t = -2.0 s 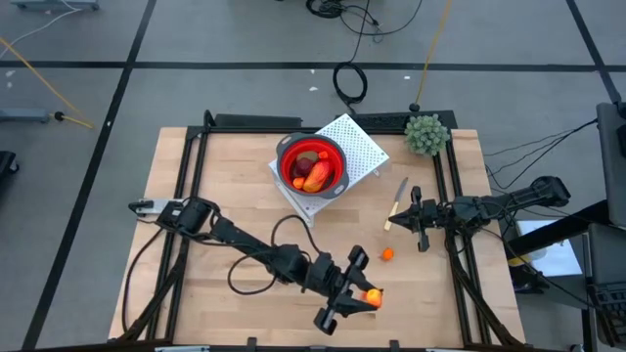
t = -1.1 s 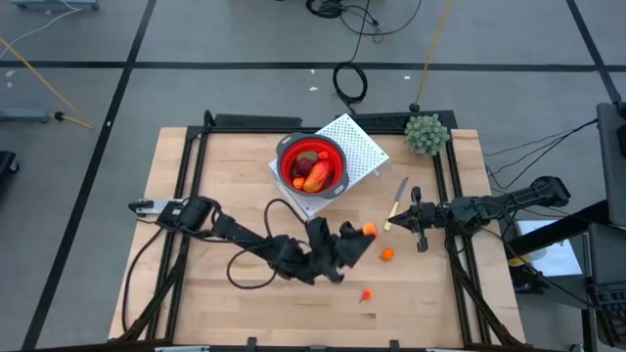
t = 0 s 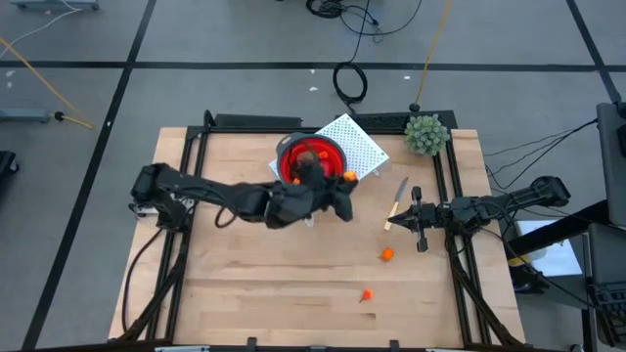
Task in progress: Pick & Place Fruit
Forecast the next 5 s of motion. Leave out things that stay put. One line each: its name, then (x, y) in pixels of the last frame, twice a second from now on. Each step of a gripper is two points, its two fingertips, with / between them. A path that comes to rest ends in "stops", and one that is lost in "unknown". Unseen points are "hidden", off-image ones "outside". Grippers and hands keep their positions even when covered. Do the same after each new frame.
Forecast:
yellow-orange fruit: (349, 177) (331, 170) hidden hidden hidden hidden hidden (312, 187) stops
robot's left gripper: (351, 175)/(358, 179) (331, 164)/(338, 169) (306, 177)/(312, 183) (306, 177)/(311, 182) (305, 177)/(313, 186) (303, 166)/(312, 179) (298, 158)/(305, 172) (301, 163)/(306, 174) (311, 177)/(314, 183) (298, 176)/(300, 182) (279, 183)/(280, 189)
robot's right gripper: (388, 221)/(388, 221) (388, 221)/(388, 221) (388, 221)/(388, 221) (388, 221)/(388, 221) (388, 221)/(388, 221) (389, 217)/(389, 217) (396, 195)/(396, 195) (393, 201)/(393, 201) (392, 211)/(392, 211) (399, 224)/(399, 224) (403, 236)/(403, 236)

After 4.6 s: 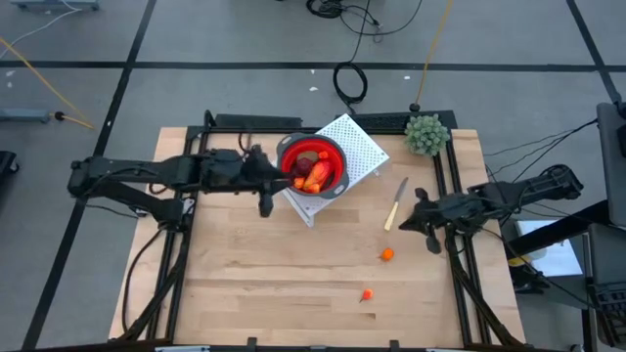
robot's left gripper: (294, 177)/(296, 183) (276, 184)/(277, 191) (257, 192)/(257, 198) (251, 195)/(250, 201) stops
robot's right gripper: (399, 227)/(399, 227) (404, 235)/(404, 235) (415, 232)/(415, 232) (428, 223)/(428, 222) (427, 223)/(424, 213) (427, 223)/(421, 205) (429, 222)/(422, 204) (429, 220)/(422, 203) (430, 219)/(424, 205) (426, 217)/(423, 205) (403, 241)/(403, 230)

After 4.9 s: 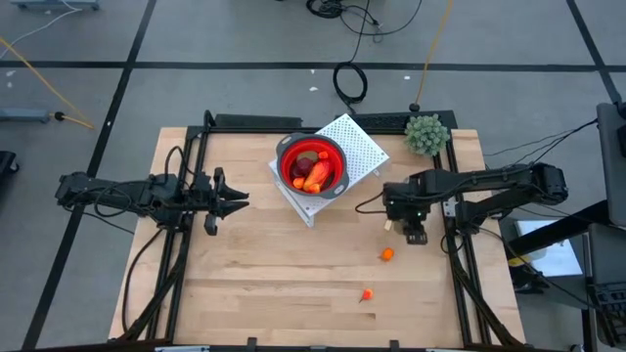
brown kiwi: (402, 225) (386, 252) (369, 244) (371, 229) (368, 222) (363, 220) (358, 222) (354, 225) (349, 218) (343, 196) (337, 180)
robot's left gripper: (250, 197)/(249, 203) (250, 197)/(249, 203) (250, 197)/(249, 203) (250, 197)/(249, 203) (250, 197)/(249, 203) (249, 194)/(249, 200) (246, 189)/(244, 194) (261, 186)/(259, 190) (276, 184)/(275, 189) (286, 178)/(285, 185) (300, 177)/(300, 184)
robot's right gripper: (409, 233)/(408, 221) (388, 259)/(385, 253) (373, 249)/(364, 248) (378, 230)/(360, 223) (379, 231)/(361, 222) (369, 221)/(357, 223) (367, 230)/(363, 237) (360, 238)/(356, 240) (348, 225)/(341, 218) (342, 201)/(336, 191) (336, 184)/(333, 171)

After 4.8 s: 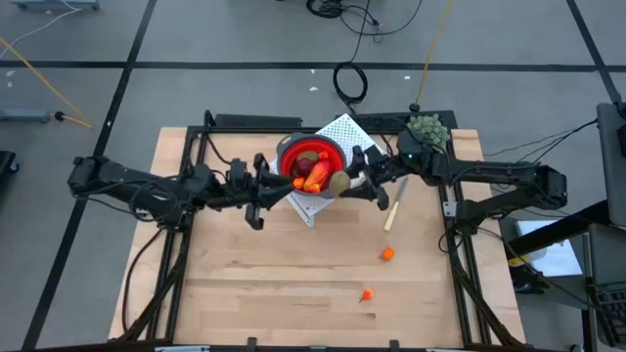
brown kiwi: (339, 184) (335, 173) (330, 164) (325, 159) (321, 154) (320, 154) (318, 154) stops
robot's left gripper: (295, 179)/(294, 186) (304, 170)/(305, 177) (297, 170)/(299, 177) (275, 173)/(277, 180) (275, 180)/(276, 186) (274, 185)/(275, 191) stops
robot's right gripper: (340, 193)/(335, 181) (333, 170)/(334, 157) (326, 173)/(328, 161) (324, 172)/(327, 160) (317, 162)/(321, 150) (316, 162)/(320, 151) (316, 164)/(321, 149) (316, 160)/(322, 145) (318, 154)/(324, 141) (330, 159)/(334, 147) (368, 187)/(370, 180)

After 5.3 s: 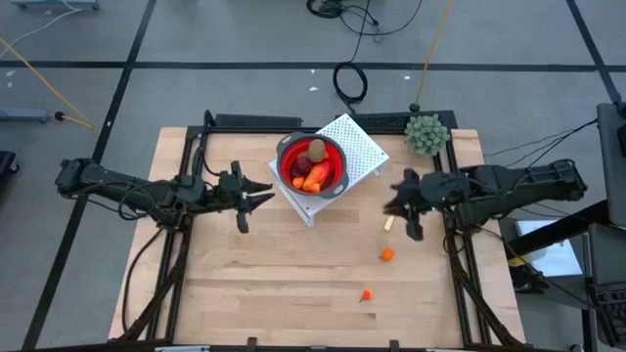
small orange fruit: (387, 254) (387, 254) (387, 254) (387, 254) (386, 255) (385, 255) (382, 254) (379, 246) (373, 216) (368, 193) (371, 200)
robot's left gripper: (274, 187)/(275, 193) (274, 187)/(275, 193) (274, 187)/(275, 193) (275, 188)/(275, 195) (275, 188)/(275, 195) (275, 188)/(275, 195) (275, 188)/(275, 195) (275, 191)/(275, 197) (273, 186)/(273, 192) (300, 186)/(301, 193) (329, 190)/(331, 197)
robot's right gripper: (383, 210)/(383, 206) (397, 241)/(396, 241) (392, 254)/(390, 249) (397, 261)/(388, 246) (392, 264)/(383, 250) (390, 263)/(382, 250) (387, 260)/(383, 253) (378, 252)/(375, 245) (369, 213)/(369, 206) (364, 193)/(367, 184) (367, 196)/(369, 187)

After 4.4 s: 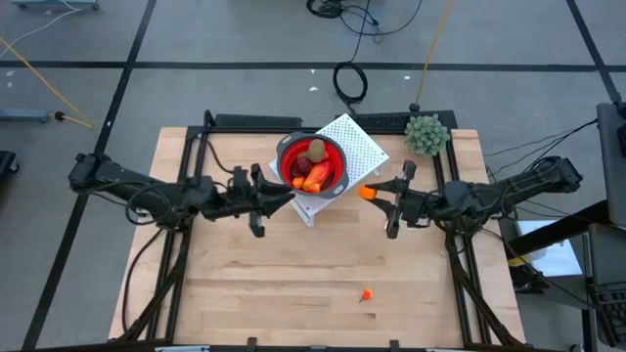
small orange fruit: (368, 192) (370, 199) (373, 206) (371, 210) (368, 210) (367, 208) (364, 204) (360, 201) (357, 197) (355, 191) (354, 184)
robot's left gripper: (294, 187)/(294, 193) (323, 189)/(325, 196) (344, 189)/(347, 201) (350, 186)/(354, 205) (353, 188)/(358, 204) (356, 189)/(360, 205) (358, 191)/(362, 207) (358, 189)/(362, 205) (358, 189)/(362, 202) (359, 190)/(361, 198) (357, 183)/(359, 189)
robot's right gripper: (364, 195)/(366, 187) (367, 193)/(369, 184) (370, 210)/(372, 201) (369, 215)/(371, 206) (364, 217)/(365, 209) (362, 210)/(364, 202) (360, 204)/(362, 196) (354, 206)/(356, 197) (353, 202)/(355, 194) (353, 199)/(356, 190) (358, 192)/(364, 176)

